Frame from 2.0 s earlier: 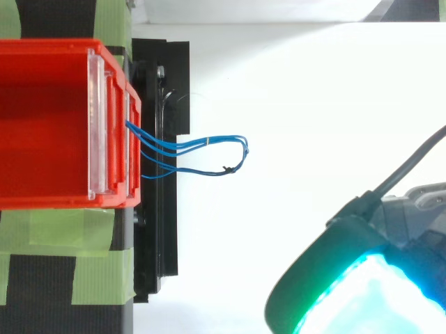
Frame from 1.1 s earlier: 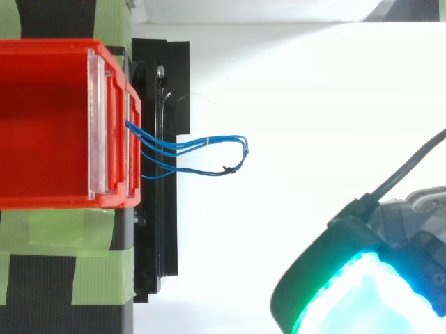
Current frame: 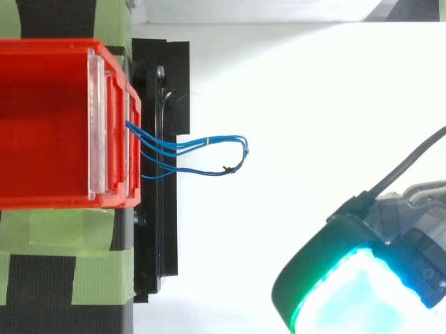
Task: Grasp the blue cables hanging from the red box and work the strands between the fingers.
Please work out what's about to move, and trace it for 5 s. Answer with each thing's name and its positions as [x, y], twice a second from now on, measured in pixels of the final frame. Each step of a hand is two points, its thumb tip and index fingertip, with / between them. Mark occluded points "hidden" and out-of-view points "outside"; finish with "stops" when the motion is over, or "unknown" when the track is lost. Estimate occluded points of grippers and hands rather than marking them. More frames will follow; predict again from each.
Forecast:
five-fingered robot hand: [445, 333]/[334, 333] [445, 333]/[324, 333] [445, 333]/[310, 298] [445, 306]/[311, 262] [445, 278]/[312, 227] [440, 254]/[300, 211] [433, 231]/[287, 195] [424, 206]/[275, 175] [407, 177]/[262, 140] [374, 162]/[241, 124] [315, 179]/[200, 137]

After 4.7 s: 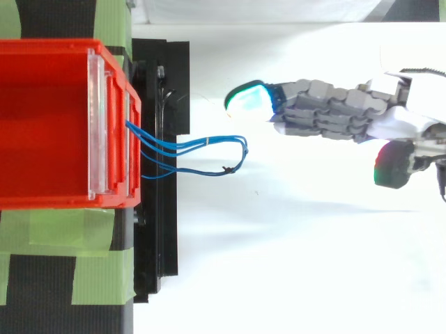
blue cable bundle: [190, 150] [190, 150] [189, 151] [189, 154] [189, 155] [189, 158] [190, 161] [193, 166] [199, 170] [207, 170] [215, 159]
five-fingered robot hand: [357, 160]/[231, 122] [287, 191]/[180, 147] [258, 208]/[158, 161] [256, 216]/[156, 167] [256, 217]/[156, 169] [256, 219]/[157, 170] [255, 219]/[158, 170] [254, 219]/[159, 170] stops

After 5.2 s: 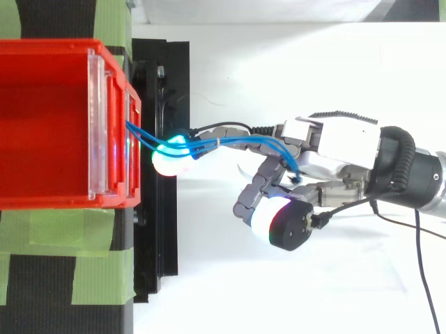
blue cable bundle: [217, 152] [213, 156] [212, 155] [213, 156] [213, 155] [211, 157] [210, 159] [210, 160] [211, 160] stops
five-fingered robot hand: [252, 218]/[160, 171] [252, 218]/[160, 171] [252, 220]/[168, 181] [251, 222]/[168, 184] [250, 223]/[172, 192] [246, 230]/[171, 205] [243, 237]/[170, 218] [241, 248]/[172, 223] [240, 253]/[185, 222] [240, 252]/[192, 220] [240, 251]/[194, 220]

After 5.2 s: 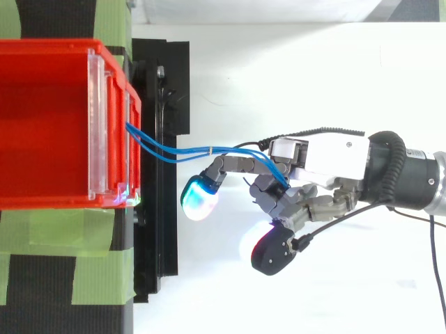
blue cable bundle: [213, 157] [213, 157] [213, 157] [213, 157] [212, 156] [214, 144] [221, 123] [224, 118] [225, 112] [223, 106] [227, 82]
five-fingered robot hand: [240, 251]/[194, 220] [240, 251]/[194, 220] [240, 251]/[194, 220] [240, 250]/[194, 219] [236, 248]/[190, 219] [225, 239]/[184, 215] [221, 220]/[186, 205] [226, 213]/[186, 199] [230, 211]/[182, 197] [235, 208]/[169, 196] [238, 161]/[167, 155]

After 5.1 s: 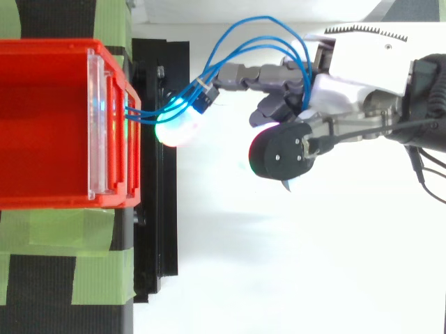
blue cable bundle: [228, 77] [234, 78] [235, 88] [235, 106] [234, 128] [235, 133] [237, 135] [239, 135] [239, 133] [239, 131] [240, 136]
five-fingered robot hand: [238, 149]/[167, 145] [247, 129]/[183, 130] [264, 125]/[188, 124] [266, 129]/[204, 134] [247, 141]/[224, 158] [237, 145]/[226, 164] [244, 151]/[234, 172] [243, 152]/[241, 175] [240, 150]/[239, 174] [237, 148]/[236, 171] [236, 155]/[238, 174]

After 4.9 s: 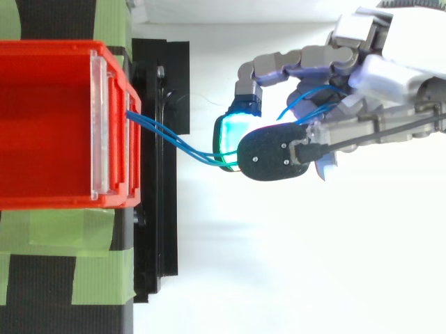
blue cable bundle: [240, 132] [240, 150] [240, 151] [240, 147] [240, 146] [240, 145] [240, 143] stops
five-fingered robot hand: [236, 150]/[237, 170] [238, 175]/[244, 189] [238, 175]/[243, 190] [236, 170]/[238, 188] [237, 168]/[242, 185] [238, 166]/[246, 182] [236, 161]/[239, 181] [241, 162]/[244, 181] [236, 160]/[236, 179] [238, 163]/[240, 179] [238, 159]/[237, 177]

